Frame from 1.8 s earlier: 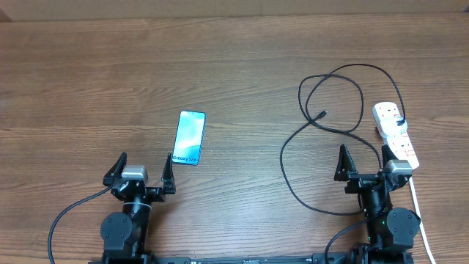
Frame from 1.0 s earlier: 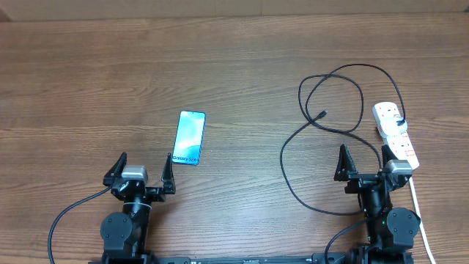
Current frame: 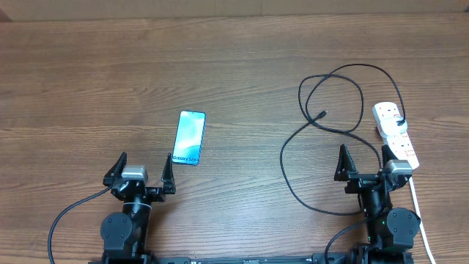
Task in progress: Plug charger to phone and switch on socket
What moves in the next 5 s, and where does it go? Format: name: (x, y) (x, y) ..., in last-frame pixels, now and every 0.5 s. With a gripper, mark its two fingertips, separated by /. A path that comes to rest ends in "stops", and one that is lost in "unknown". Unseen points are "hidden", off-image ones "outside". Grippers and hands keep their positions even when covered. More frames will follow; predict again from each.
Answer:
robot's left gripper: (127, 153)/(167, 155) (127, 153)/(167, 155) (131, 153)/(171, 157) (138, 148)/(177, 154) (156, 113)/(192, 116) (175, 122)/(208, 123) (165, 137)/(198, 137) (167, 140)/(200, 143) (173, 139)/(202, 144) (176, 135)/(203, 140) (180, 137)/(199, 140)

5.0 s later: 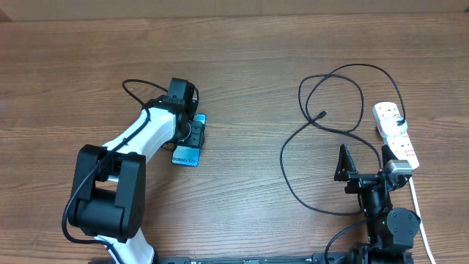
Galaxy smartphone with blue screen: (189, 140) (192, 138) (199, 140) (207, 143) (214, 146) (218, 146) (221, 147) (222, 147) (224, 144) (225, 138) (227, 132)
robot's left gripper: (180, 137)/(199, 140) (184, 134)/(203, 135) (189, 149)/(209, 146) (198, 150)/(218, 144) (206, 148)/(226, 139) (211, 149)/(229, 138) (213, 152)/(231, 140) (214, 152)/(232, 139) (215, 148)/(233, 136) (217, 144)/(234, 131) (219, 134)/(236, 122)
robot's right gripper: (344, 146)/(383, 147) (344, 146)/(383, 147) (344, 146)/(383, 147) (344, 146)/(383, 147) (344, 146)/(383, 147) (344, 146)/(383, 147) (344, 146)/(383, 147) (342, 147)/(380, 146) (329, 152)/(346, 151) (320, 160)/(339, 161) (322, 159)/(347, 167)

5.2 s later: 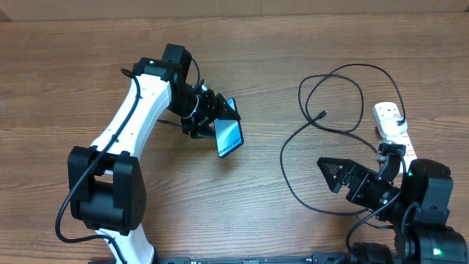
Galaxy smartphone with blue screen: (228, 128) (230, 117) (231, 112) (232, 107) (232, 106) (233, 106) (233, 107) (234, 108) (234, 107) (233, 111) (237, 117)
robot's left gripper: (220, 132)/(236, 119) (223, 121)/(238, 108) (224, 116)/(239, 102) (223, 113)/(238, 98) (223, 111)/(237, 95) (224, 112)/(237, 95) (224, 112)/(236, 94) (224, 112)/(237, 94) (224, 112)/(237, 94) (220, 114)/(241, 87) (181, 94)/(208, 75)
robot's right gripper: (319, 162)/(344, 171) (316, 148)/(338, 148) (280, 139)/(306, 142) (240, 122)/(268, 123) (227, 111)/(252, 117) (231, 106)/(246, 111) (229, 108)/(241, 111) (233, 109)/(238, 110) (236, 109)/(238, 110) (236, 111)/(237, 111) (245, 120)/(245, 120)

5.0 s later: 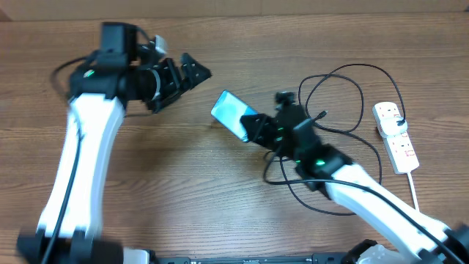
Galaxy smartphone with blue screen: (237, 117) (250, 114) (251, 121) (228, 138) (214, 147) (212, 150) (210, 152) (210, 151) (210, 147) (210, 144) (208, 142)
robot's left gripper: (181, 94)/(208, 75) (117, 126)/(163, 120) (116, 190)/(152, 173) (164, 168)/(180, 146) (185, 171)/(191, 144) (188, 159)/(191, 131) (190, 159)/(194, 130) (195, 152)/(199, 127) (197, 147)/(200, 130) (201, 142)/(203, 129) (204, 139)/(206, 132)
robot's right gripper: (245, 120)/(245, 120) (268, 140)/(268, 140) (266, 130)/(266, 130) (232, 154)/(232, 154) (230, 145)/(230, 145) (220, 157)/(220, 157) (219, 157)/(219, 157) (219, 157)/(219, 157) (221, 154)/(221, 154) (221, 150)/(221, 150) (218, 149)/(218, 149)

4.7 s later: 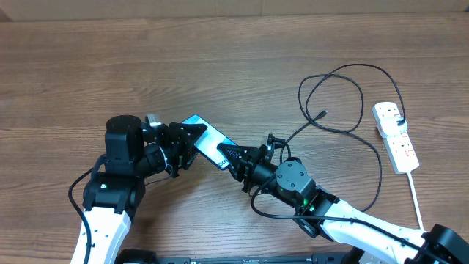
Galaxy smartphone with blue screen: (210, 142) (207, 142) (204, 142) (197, 145) (197, 148) (208, 147) (210, 148) stops
robot's left gripper: (203, 141)/(205, 130) (204, 139)/(205, 133) (205, 137)/(205, 137) (193, 137)/(193, 137) (197, 145)/(197, 145) (210, 141)/(210, 141) (214, 141)/(214, 141) stops
robot's right gripper: (220, 149)/(220, 149) (216, 150)/(216, 150) (216, 148)/(215, 154) (212, 159)/(220, 185) (240, 148)/(260, 162) (282, 118)/(310, 136) (290, 111)/(316, 126) (314, 97)/(333, 111) (314, 109)/(326, 121) (313, 113)/(322, 124) (314, 115)/(320, 122)

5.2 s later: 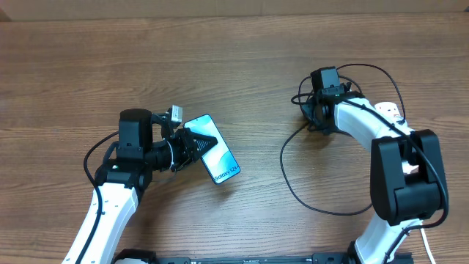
Galaxy smartphone with blue screen: (212, 149) (212, 149) (216, 132) (213, 130) (209, 127) (208, 120) (209, 120) stops
black charger cable: (339, 131) (340, 131) (341, 132) (340, 138) (338, 143) (333, 144) (330, 144) stops
robot's left gripper: (214, 142)/(214, 142) (214, 142)/(214, 142) (219, 125)/(219, 125) (216, 123)/(216, 123) (216, 122)/(216, 122) (214, 114)/(214, 114) stops
robot's right gripper: (314, 114)/(319, 120) (318, 115)/(318, 115) (306, 112)/(306, 112) (293, 156)/(293, 156) (276, 175)/(276, 175) (258, 180)/(258, 180) (237, 179)/(237, 179) (236, 176)/(236, 176) (240, 175)/(240, 175) stops

